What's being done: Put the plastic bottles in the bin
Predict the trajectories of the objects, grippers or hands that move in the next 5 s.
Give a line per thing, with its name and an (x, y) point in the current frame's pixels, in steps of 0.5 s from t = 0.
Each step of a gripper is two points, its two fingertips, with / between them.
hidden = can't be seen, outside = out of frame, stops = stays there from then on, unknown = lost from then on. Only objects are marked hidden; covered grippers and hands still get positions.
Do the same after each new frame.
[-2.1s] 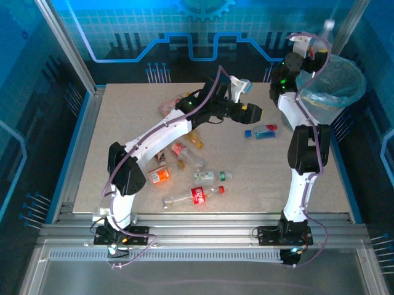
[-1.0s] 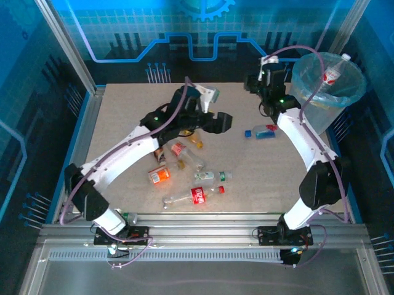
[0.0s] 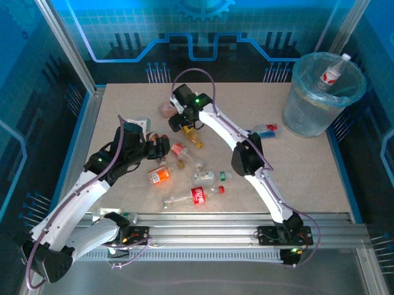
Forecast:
clear bottle with white cap and red-white label: (329, 76) (329, 76) (329, 76) (329, 76) (329, 76) (330, 76) (332, 77) (331, 77) hidden hidden (334, 86)
yellow drink bottle with yellow cap: (188, 129) (188, 127) (204, 106) (269, 50) (293, 25) (295, 36) (318, 43) (323, 47) hidden hidden hidden
robot's left gripper: (146, 143)/(166, 142) (147, 144)/(167, 143) (152, 133)/(171, 133) (174, 120)/(192, 121) (183, 120)/(201, 121) (190, 119)/(207, 121) (193, 121)/(210, 122) (194, 122)/(212, 124) (198, 124)/(216, 126) (198, 129)/(215, 131) (193, 133)/(211, 135)
robot's right gripper: (175, 126)/(191, 117) (177, 128)/(187, 121) (187, 95)/(196, 90) (282, 11)/(297, 11) (286, 12)/(298, 12) (283, 23)/(294, 23) (316, 32)/(328, 34) (318, 43)/(329, 45) (336, 53)/(354, 58) (322, 57)/(344, 63) (293, 74)/(313, 78)

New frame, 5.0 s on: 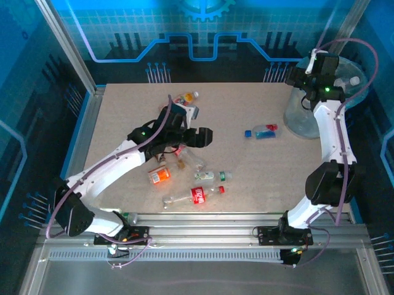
clear bottle with white cap and red-white label: (334, 86) (334, 90) (334, 96) (332, 99) (326, 98) (310, 96) (295, 95) (280, 93) stops
translucent bin with blue liner: (325, 95) (325, 96) (324, 98) (323, 100) (317, 100) (302, 99) (287, 98) (272, 97) stops
clear bottle with red cap and pale red label: (185, 154) (185, 154) (185, 154) (185, 154) (185, 154) (185, 154) (185, 154) (185, 154) (185, 154) (185, 148) (192, 107)
brown coffee bottle: (157, 149) (157, 149) (157, 149) (157, 149) (157, 149) (157, 149) (157, 149) (157, 149) (157, 149) (151, 151) (149, 153)
small water bottle with blue cap: (262, 132) (262, 132) (262, 132) (262, 132) (261, 132) (251, 136) (242, 139) (232, 143) stops
robot's left gripper: (193, 133)/(210, 135) (187, 139)/(205, 142) (185, 138)/(203, 140) (185, 139)/(202, 141) (185, 139)/(202, 141) (182, 137)/(200, 139) (176, 136)/(195, 138) (145, 136)/(166, 134) (133, 144)/(154, 141) (133, 145)/(155, 141) (140, 136)/(161, 135)
robot's right gripper: (292, 74)/(313, 78) (287, 82)/(302, 83) (285, 80)/(297, 80) (289, 82)/(294, 82) (284, 82)/(286, 82) (251, 85)/(253, 85) (233, 86)/(251, 83) (202, 117)/(219, 106) (169, 151)/(181, 142) (173, 157)/(184, 149) (175, 131)/(184, 124)

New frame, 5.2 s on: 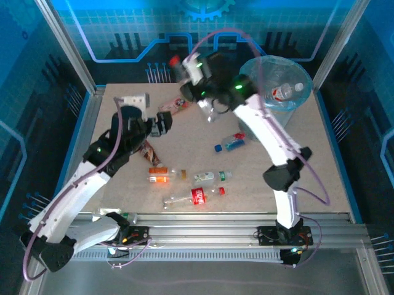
clear bottle with red cap and pale red label: (195, 91) (259, 47) (264, 74) (258, 86) (262, 95) hidden (263, 94) stops
orange-labelled bottle with gold cap: (166, 175) (166, 173) (167, 170) (167, 170) (166, 170) (166, 169) (166, 169) (165, 168) (165, 166) (166, 165) (166, 163)
brown coffee bottle: (148, 153) (155, 151) (165, 146) (172, 147) (179, 147) (180, 146) stops
robot's left gripper: (146, 114)/(167, 113) (222, 80)/(242, 87) (230, 102)/(248, 111) (230, 105)/(248, 114) (227, 105)/(246, 114) (203, 111)/(223, 118) (147, 143)/(170, 149) (121, 162)/(146, 163) (115, 161)/(140, 159) (124, 137)/(148, 135) (134, 105)/(156, 104)
robot's right gripper: (185, 90)/(196, 84) (253, 39)/(265, 37) (259, 72)/(271, 71) (262, 73)/(280, 72) (262, 60)/(278, 60) (228, 86)/(241, 80) (193, 188)/(193, 169) (182, 208)/(177, 189) (175, 205)/(170, 186) (172, 203)/(168, 186) (168, 197)/(166, 185)

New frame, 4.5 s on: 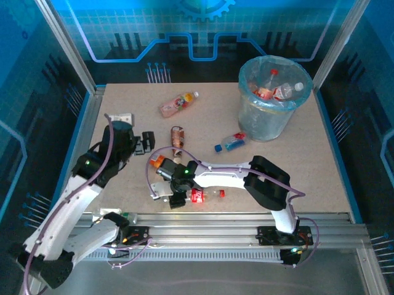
cola bottle with bright red label: (191, 196) (190, 192) (199, 175) (239, 101) (265, 71) (270, 83) (264, 98) (263, 104) (263, 106) stops
robot's left gripper: (125, 136)/(148, 135) (134, 104)/(156, 103) (150, 87)/(170, 88) (202, 86)/(220, 94) (218, 97)/(236, 107) (217, 102)/(235, 112) (217, 102)/(234, 111) (208, 105)/(226, 114) (199, 108)/(219, 116) (163, 119)/(185, 121) (142, 124)/(164, 122)
robot's right gripper: (172, 203)/(168, 186) (168, 196)/(166, 184) (173, 171)/(174, 157) (234, 65)/(248, 54) (261, 40)/(275, 35) (267, 66)/(284, 61) (270, 54)/(293, 49) (255, 65)/(266, 62) (251, 84)/(262, 81) (192, 123)/(201, 110) (161, 206)/(156, 188)

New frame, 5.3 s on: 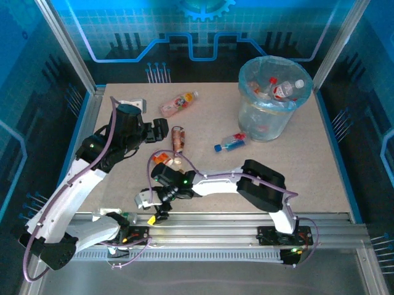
white-labelled tea bottle with green neck: (113, 216) (113, 216) (112, 217) (111, 214) (132, 186) (184, 129) (236, 72) (268, 84) (273, 94) hidden hidden
robot's left gripper: (141, 126)/(163, 123) (140, 127)/(162, 125) (140, 127)/(162, 125) (139, 127)/(161, 126) (139, 115)/(160, 113) (163, 86)/(186, 93) (184, 81)/(207, 94) (191, 92)/(213, 104) (192, 93)/(214, 105) (183, 113)/(204, 121) (148, 148)/(168, 146)
robot's right gripper: (150, 221)/(142, 204) (139, 223)/(133, 206) (133, 223)/(128, 209) (134, 219)/(132, 211) (139, 199)/(138, 191) (173, 153)/(176, 146) (240, 98)/(246, 95) (269, 94)/(286, 95) (271, 94)/(289, 96) (219, 117)/(233, 105) (200, 182)/(200, 162)

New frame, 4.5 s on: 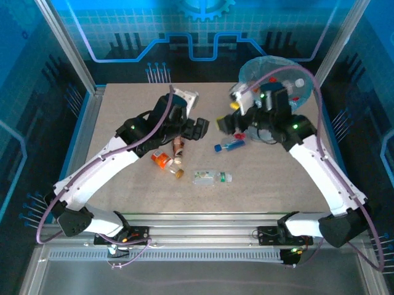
small clear bottle with green band and white cap: (212, 178) (212, 178) (212, 178) (212, 179) (213, 144) (225, 106) (247, 85) (259, 90) (275, 85) (290, 73) (295, 66)
robot's left gripper: (183, 114)/(204, 122) (148, 148)/(168, 146) (147, 147)/(168, 144) (145, 145)/(166, 142) (140, 127)/(161, 125) (156, 100)/(178, 101) (203, 71)/(225, 76) (219, 69)/(242, 74) (225, 76)/(247, 83) (216, 87)/(237, 97) (212, 93)/(234, 103)
robot's right gripper: (218, 119)/(232, 106) (200, 183)/(200, 162) (200, 190)/(199, 172) (200, 186)/(199, 175) (197, 149)/(200, 136) (212, 103)/(221, 91) (235, 77)/(246, 69) (249, 79)/(261, 73) (267, 76)/(278, 72) (281, 60)/(294, 58) (290, 48)/(304, 47)

